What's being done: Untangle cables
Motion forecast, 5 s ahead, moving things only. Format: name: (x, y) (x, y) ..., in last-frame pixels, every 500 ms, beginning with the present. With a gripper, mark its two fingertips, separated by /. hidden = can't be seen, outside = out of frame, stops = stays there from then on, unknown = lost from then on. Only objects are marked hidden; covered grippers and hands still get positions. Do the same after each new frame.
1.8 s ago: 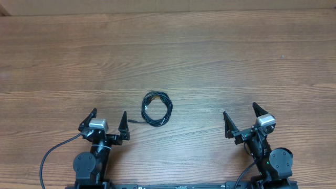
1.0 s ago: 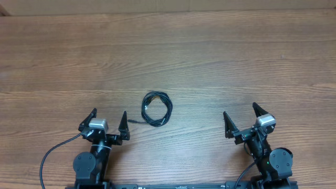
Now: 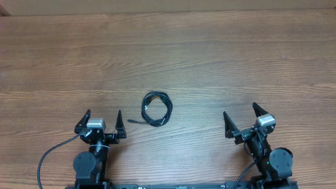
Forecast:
robot's left gripper: (91, 111)/(119, 111) (98, 109)/(125, 112) (99, 109)/(126, 113) (91, 109)/(122, 114) (101, 83)/(130, 86) (131, 85)/(131, 85) (135, 82)/(135, 82) (153, 82)/(153, 82) (143, 93)/(152, 93) (136, 100)/(143, 100) (133, 97)/(141, 98)

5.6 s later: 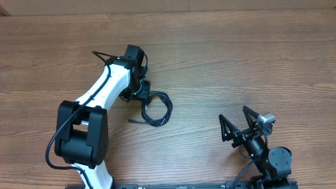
coiled black cable bundle: (156, 109) (156, 109) (156, 109) (156, 109) (156, 109) (161, 105) (164, 105) (166, 106) (168, 106) (169, 106) (173, 108)
robot's left gripper: (138, 98)/(146, 99) (144, 97)/(153, 99) (144, 99)/(151, 99) (145, 99)/(150, 100) (145, 98)/(150, 99) (152, 90)/(152, 91) (153, 92)/(161, 95) (153, 98)/(159, 100) (158, 98)/(158, 98) (160, 98)/(160, 98) (165, 98)/(165, 98)
robot's right gripper: (222, 116)/(243, 108) (232, 104)/(256, 102) (209, 101)/(220, 101) (189, 113)/(201, 117) (191, 111)/(204, 117) (189, 112)/(200, 117) (184, 110)/(192, 114) (186, 107)/(191, 109) (182, 107)/(188, 109) (181, 108)/(184, 109) (172, 117)/(174, 117)

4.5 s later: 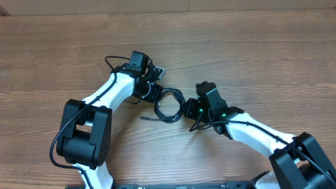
coiled black cable bundle: (169, 106) (173, 108) (175, 110) (176, 111) (177, 110) (178, 110) (179, 107) stops
robot's left gripper: (160, 98)/(160, 98) (165, 98)/(165, 98) (167, 100)/(167, 100) (172, 102)/(172, 102) (172, 102)/(172, 102) (173, 99)/(173, 99) (174, 98)/(174, 98) (170, 96)/(170, 96) (172, 96)/(172, 96) (174, 97)/(174, 97) (175, 97)/(175, 97)
robot's right gripper: (181, 108)/(184, 109) (172, 117)/(174, 117) (175, 126)/(177, 126) (175, 125)/(178, 126) (171, 120)/(178, 123) (169, 125)/(175, 127) (169, 121)/(178, 128) (169, 117)/(171, 120) (175, 119)/(178, 124) (178, 116)/(180, 121) (178, 117)/(180, 120)

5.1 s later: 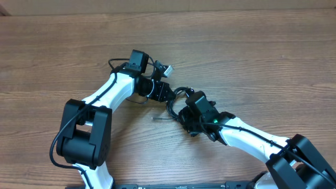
coiled black cable bundle: (181, 104) (177, 103) (172, 103) (175, 106) (179, 108) stops
robot's left gripper: (175, 97)/(175, 97) (169, 96)/(170, 96) (161, 95)/(162, 95) (167, 98)/(167, 98) (172, 99)/(172, 99) stops
robot's right gripper: (179, 118)/(179, 118) (173, 108)/(173, 108) (178, 107)/(178, 107) (186, 109)/(186, 110) (189, 118)/(190, 119) (188, 120)/(189, 121) (187, 118)/(188, 119) (189, 119)/(189, 120) (186, 112)/(186, 112) (188, 114)/(190, 116) (185, 113)/(188, 115)

